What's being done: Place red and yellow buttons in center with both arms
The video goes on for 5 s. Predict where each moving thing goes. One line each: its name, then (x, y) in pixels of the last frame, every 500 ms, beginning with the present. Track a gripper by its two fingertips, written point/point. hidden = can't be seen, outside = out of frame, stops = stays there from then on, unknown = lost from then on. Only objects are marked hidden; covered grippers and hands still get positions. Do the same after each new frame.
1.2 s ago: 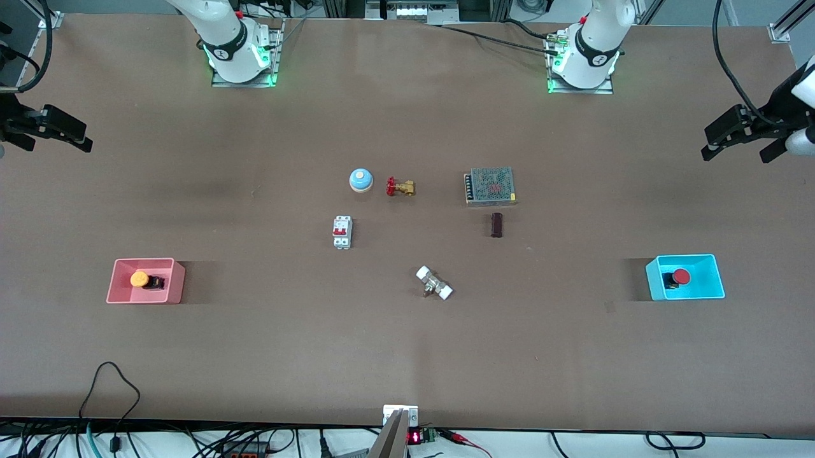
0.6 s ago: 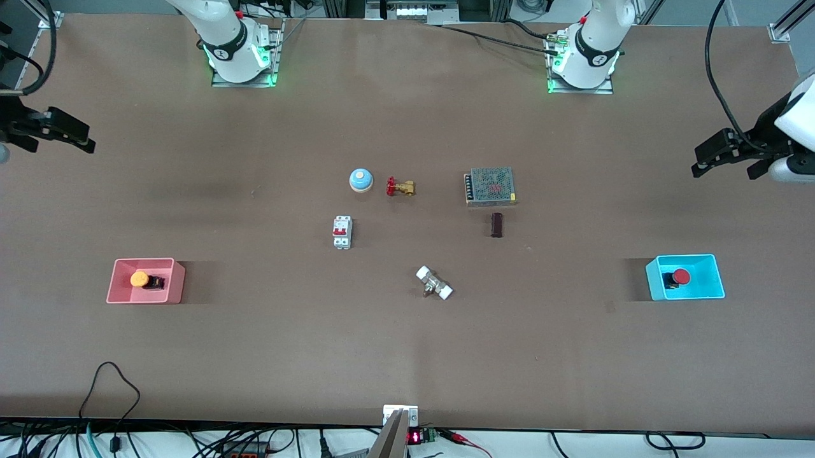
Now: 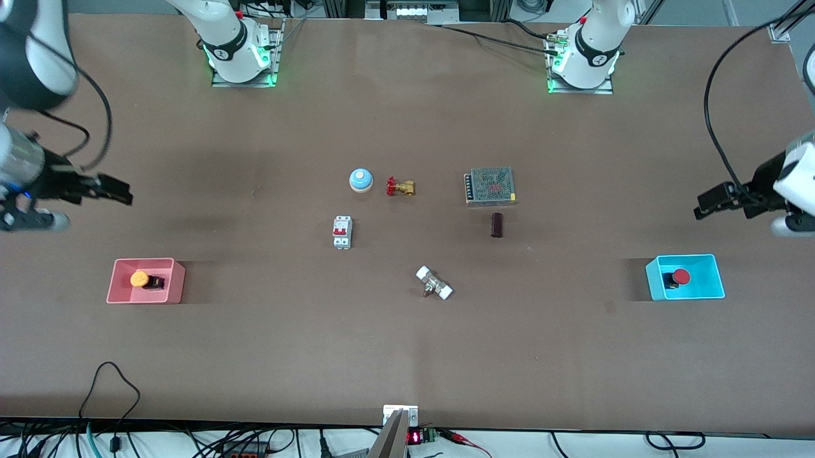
yellow push button: (146, 280) (146, 280) (146, 280) (146, 280) (146, 280) (146, 281) (144, 282) (139, 284) (157, 281) (193, 274) (258, 262)
red push button: (678, 277) (678, 277) (678, 277) (678, 277) (678, 277) (678, 277) (678, 277) (692, 271) (661, 266) (605, 262) (553, 264)
robot's left gripper: (698, 216)/(744, 215) (700, 251)/(743, 249) (695, 270)/(734, 268) (673, 276)/(710, 275) (669, 280)/(701, 278) (672, 280)/(694, 279) (673, 278)/(688, 278) (691, 272)/(708, 271) (671, 264)/(689, 264) (597, 261)/(614, 259) (542, 265)/(557, 262)
robot's right gripper: (82, 201)/(128, 201) (115, 255)/(154, 258) (120, 271)/(158, 272) (123, 276)/(160, 274) (121, 279)/(158, 276) (128, 279)/(158, 276) (137, 279)/(153, 278) (136, 281)/(152, 280) (117, 274)/(135, 272) (189, 270)/(206, 267) (253, 256)/(268, 256)

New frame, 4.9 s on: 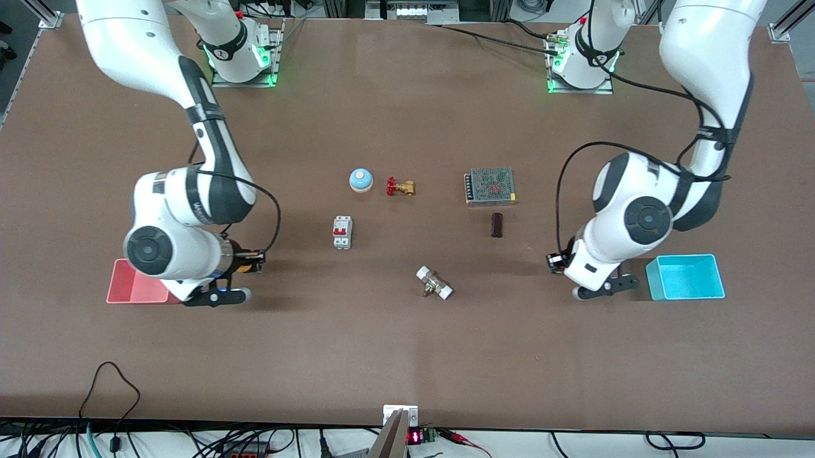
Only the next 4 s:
yellow push button: (247, 263) (284, 260) (298, 260) stops
red push button: (560, 263) (535, 264) stops
robot's left gripper: (553, 264)/(569, 261) (527, 265)/(542, 261) (524, 269)/(550, 261) (556, 268)/(587, 259) (605, 252)/(644, 247) (665, 224)/(713, 225) (702, 196)/(755, 199) (710, 172)/(764, 174) (721, 164)/(778, 166)
robot's right gripper: (241, 260)/(257, 259) (274, 257)/(290, 257) (294, 256)/(309, 257) (278, 261)/(313, 263) (243, 248)/(284, 250) (168, 240)/(210, 245) (46, 193)/(96, 193) (55, 163)/(104, 162) (53, 155)/(102, 155)

